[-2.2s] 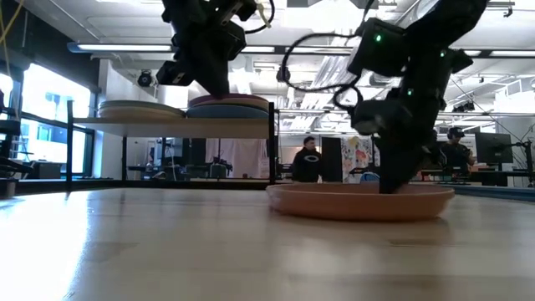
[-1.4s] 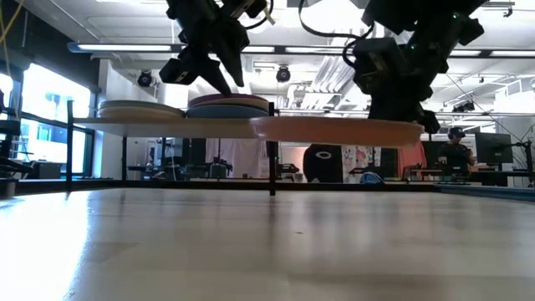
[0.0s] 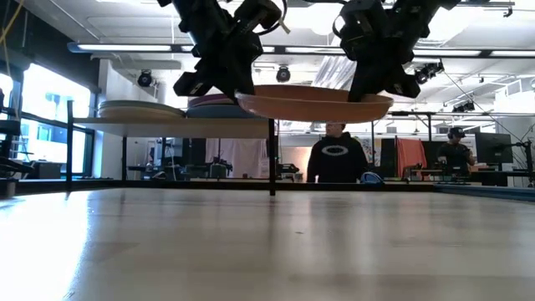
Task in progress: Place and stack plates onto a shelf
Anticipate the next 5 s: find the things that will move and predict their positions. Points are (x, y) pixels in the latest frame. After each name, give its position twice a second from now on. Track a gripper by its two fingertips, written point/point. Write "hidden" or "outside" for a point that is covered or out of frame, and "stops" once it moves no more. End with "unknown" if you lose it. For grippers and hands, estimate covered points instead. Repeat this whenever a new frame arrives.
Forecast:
orange plate: (314, 103) (283, 100) (250, 90) (213, 71) (176, 53) (157, 74) (150, 85) (147, 92) (145, 94) (143, 97) (146, 100)
robot's left gripper: (251, 108)/(254, 106) (248, 105)/(249, 104) (188, 87)/(189, 86) (171, 51)/(172, 50) (139, 51)/(141, 51) (113, 67)/(115, 67) (111, 82)/(113, 82) (109, 83)/(114, 82) (104, 86)/(114, 85) (90, 89)/(100, 89) (103, 96)/(113, 95)
robot's right gripper: (349, 105)/(349, 105) (338, 95)/(343, 102) (337, 65)/(344, 79) (339, 60)/(345, 74) (339, 60)/(345, 75) (343, 63)/(349, 78) (350, 64)/(355, 78) stops

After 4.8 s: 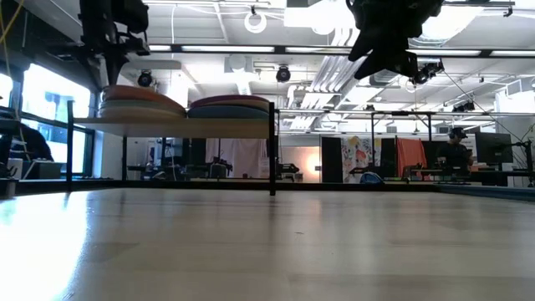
robot's left gripper: (102, 92)/(112, 91) (110, 98)/(119, 97) (96, 98)/(106, 98) (102, 100)/(112, 100) (107, 100)/(116, 99) (102, 100)/(111, 100) (100, 100)/(109, 100) (96, 100)/(106, 100) (84, 97)/(94, 98) (125, 91)/(134, 88) (141, 87)/(149, 83)

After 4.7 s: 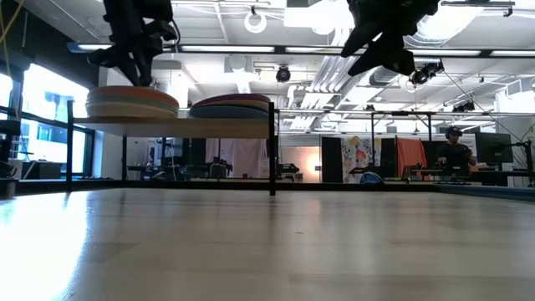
orange plate: (133, 98) (133, 98) (133, 98) (134, 102) (135, 103) (135, 103) (137, 104) (140, 106) stops
robot's left gripper: (138, 89)/(146, 86) (142, 86)/(149, 83) (143, 92)/(150, 89) (152, 101)/(159, 99) (149, 81)/(156, 78) (118, 83)/(124, 80) (112, 100)/(118, 99) (128, 105)/(135, 104) (120, 88)/(126, 85) (138, 37)/(144, 32) (161, 33)/(165, 25)
robot's right gripper: (342, 60)/(349, 74) (342, 60)/(349, 74) (342, 60)/(349, 74) (342, 60)/(349, 74) (342, 60)/(349, 74) (342, 60)/(349, 74) (342, 60)/(349, 74) (342, 60)/(349, 74) (343, 61)/(348, 74) (354, 100)/(358, 110) (373, 139)/(377, 144)

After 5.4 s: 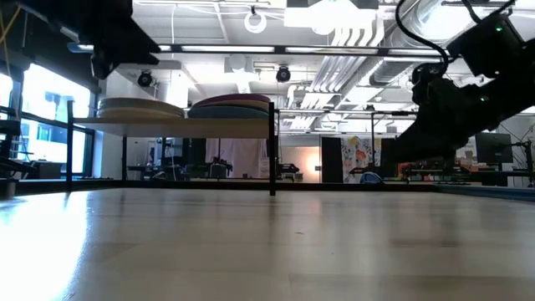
robot's left gripper: (160, 59)/(161, 50) (150, 101)/(148, 92) (131, 148)/(129, 142) (129, 151)/(127, 146) (131, 145)/(128, 140) (137, 93)/(133, 83) (137, 66)/(133, 55) (139, 70)/(136, 59) stops
robot's right gripper: (384, 151)/(386, 158) (400, 171)/(402, 178) (417, 194)/(420, 199) (417, 194)/(420, 199) (411, 178)/(414, 185) (400, 94)/(399, 109) (412, 48)/(407, 66) (415, 41)/(410, 59) stops

